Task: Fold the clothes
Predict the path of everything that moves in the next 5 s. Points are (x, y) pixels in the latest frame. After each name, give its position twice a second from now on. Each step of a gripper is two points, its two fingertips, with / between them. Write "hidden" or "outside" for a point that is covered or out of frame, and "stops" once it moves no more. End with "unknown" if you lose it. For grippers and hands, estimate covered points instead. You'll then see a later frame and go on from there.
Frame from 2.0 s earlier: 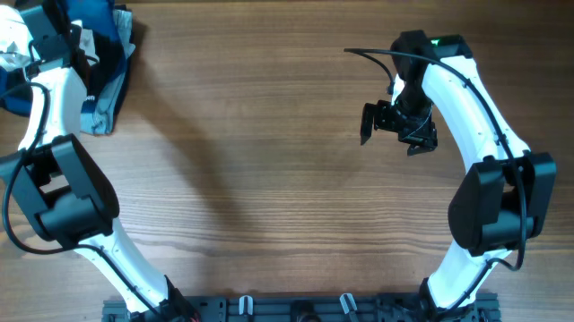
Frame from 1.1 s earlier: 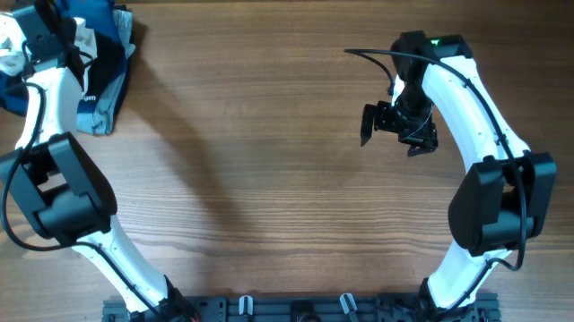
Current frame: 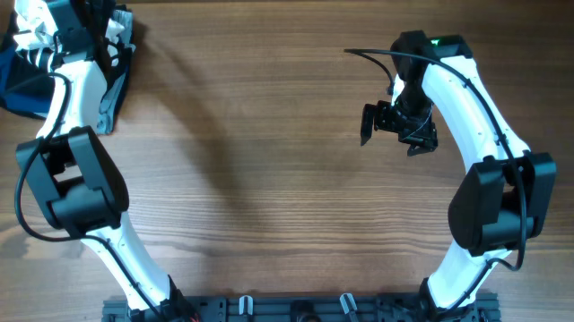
robot's left gripper: (79, 37)/outside outside (72, 28)/outside (64, 46)/(64, 46) (52, 72)/(52, 72) (61, 73)/(61, 73) (41, 68)/(41, 68) (38, 78)/(38, 78) (25, 100)/(25, 100) (17, 171)/(17, 171) (19, 199)/(28, 189)
robot's right gripper: (363, 143)/(407, 153) (361, 147)/(404, 157) (362, 151)/(405, 160) (362, 151)/(405, 160) (362, 151)/(405, 160) (357, 132)/(398, 139) (357, 126)/(397, 133) (357, 123)/(398, 129) (357, 123)/(398, 129) (359, 117)/(400, 122) (356, 103)/(397, 108)

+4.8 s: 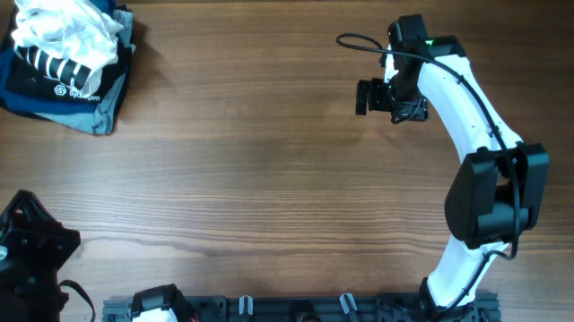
robot's left gripper: (22, 197)/(25, 194) (28, 188)/(51, 170) (57, 188)/(94, 176) (58, 191)/(127, 173) (51, 155)/(121, 141) (44, 145)/(110, 133) (109, 157)/(159, 145) (125, 177)/(171, 167) (144, 186)/(185, 175) stops
robot's right gripper: (358, 111)/(399, 116) (354, 85)/(394, 90) (353, 79)/(393, 84) stops

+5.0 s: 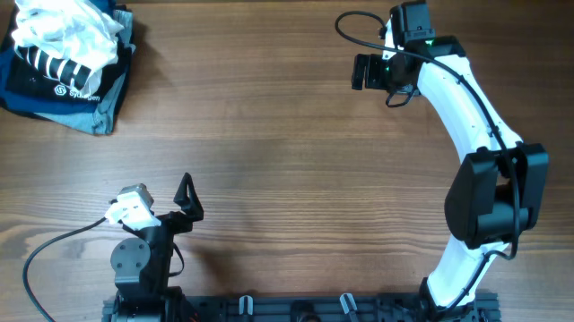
robot's right gripper: (354, 79)/(394, 83) (374, 35)/(420, 40) outside/(536, 7) (508, 106)/outside (433, 166)/(477, 176) (411, 179)/(446, 195) stops

